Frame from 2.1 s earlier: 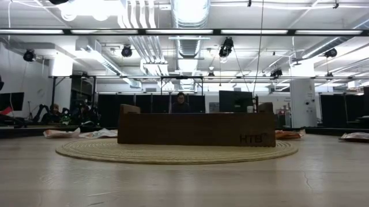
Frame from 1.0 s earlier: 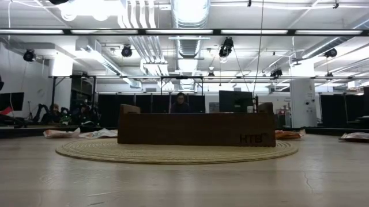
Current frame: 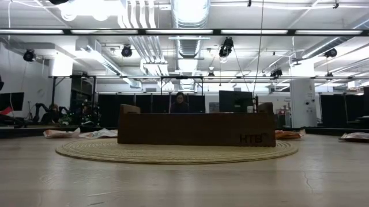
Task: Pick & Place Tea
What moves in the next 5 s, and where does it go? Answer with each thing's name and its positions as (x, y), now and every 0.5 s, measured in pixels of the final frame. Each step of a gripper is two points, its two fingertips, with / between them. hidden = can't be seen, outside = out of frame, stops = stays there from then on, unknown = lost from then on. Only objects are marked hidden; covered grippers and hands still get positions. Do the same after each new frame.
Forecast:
robot's right gripper: outside outside outside outside outside outside outside outside (251, 36)/(252, 35) (254, 46)/(255, 45) (251, 60)/(258, 54)

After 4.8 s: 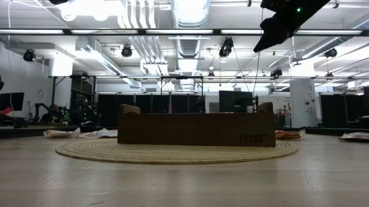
yellow tea packet: hidden hidden hidden hidden hidden hidden hidden hidden (226, 116) (216, 85) (205, 55)
robot's right gripper: (254, 53)/(259, 50) (242, 47)/(249, 40) (244, 65)/(255, 65) (244, 97)/(252, 98) (246, 120)/(254, 120) (248, 137)/(256, 134) (248, 136)/(254, 133) (251, 134)/(251, 133) (231, 113)/(231, 113) (208, 65)/(208, 65) (206, 49)/(206, 49)

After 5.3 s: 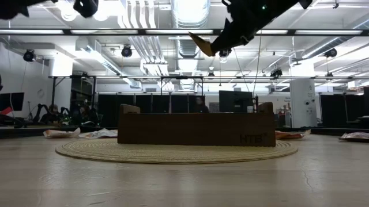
yellow tea packet: (203, 44) (214, 34) (215, 24) (215, 24) (216, 23) (215, 23) (213, 24) (207, 33) (201, 43) (197, 51) (198, 48)
robot's left gripper: outside outside outside (178, 6)/outside (198, 17)/(203, 1) (205, 21)/(211, 10) (201, 26)/(206, 21) (203, 34)/(203, 34) (189, 57)/(189, 57) (192, 47)/(192, 47) (196, 40)/(196, 40)
robot's right gripper: (209, 52)/(209, 52) (220, 35)/(220, 35) (220, 30)/(220, 30) (220, 29)/(220, 29) (220, 28)/(220, 28) (219, 28)/(220, 28) (216, 27)/(216, 27) (217, 31)/(217, 31) (214, 37)/(215, 35) (210, 36)/(210, 40) (209, 36)/(209, 39)

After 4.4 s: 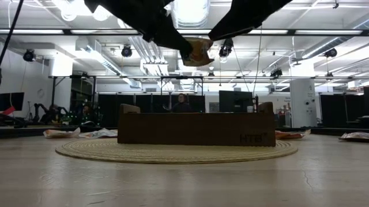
yellow tea packet: (197, 52) (198, 49) (199, 46) (200, 43) (202, 37) (206, 28) hidden hidden hidden (198, 0) (196, 21)
robot's left gripper: (192, 49)/(192, 49) (196, 40)/(196, 40) (197, 39)/(197, 39) (196, 41)/(196, 41) (187, 47)/(189, 47) (178, 18)/(181, 14) outside outside outside outside (194, 24)/(194, 24)
robot's right gripper: (210, 37)/(211, 40) (209, 36)/(209, 39) (209, 38)/(209, 38) (209, 38)/(209, 38) (210, 37)/(210, 37) (217, 7)/(217, 7) outside outside outside outside (202, 15)/(204, 23)

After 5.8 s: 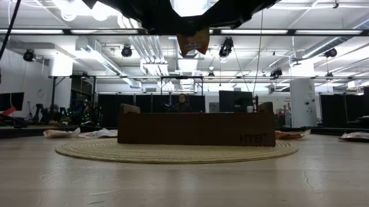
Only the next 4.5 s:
yellow tea packet: (193, 40) (193, 41) (201, 46) (214, 60) (228, 78) (238, 93) (240, 104) (239, 109) (238, 110) (240, 116)
robot's left gripper: (195, 33)/(195, 33) (193, 36)/(194, 35) (190, 39)/(192, 38) (168, 26)/(170, 23) (149, 3)/outside outside stops
robot's right gripper: (196, 25)/(196, 25) (197, 27)/(197, 27) (201, 34)/(201, 34) (219, 44)/(219, 44) (234, 70)/(234, 70) (240, 80)/(240, 80) (242, 89)/(242, 89) (242, 97)/(242, 97) (237, 91)/(237, 91) (247, 86)/(242, 91)

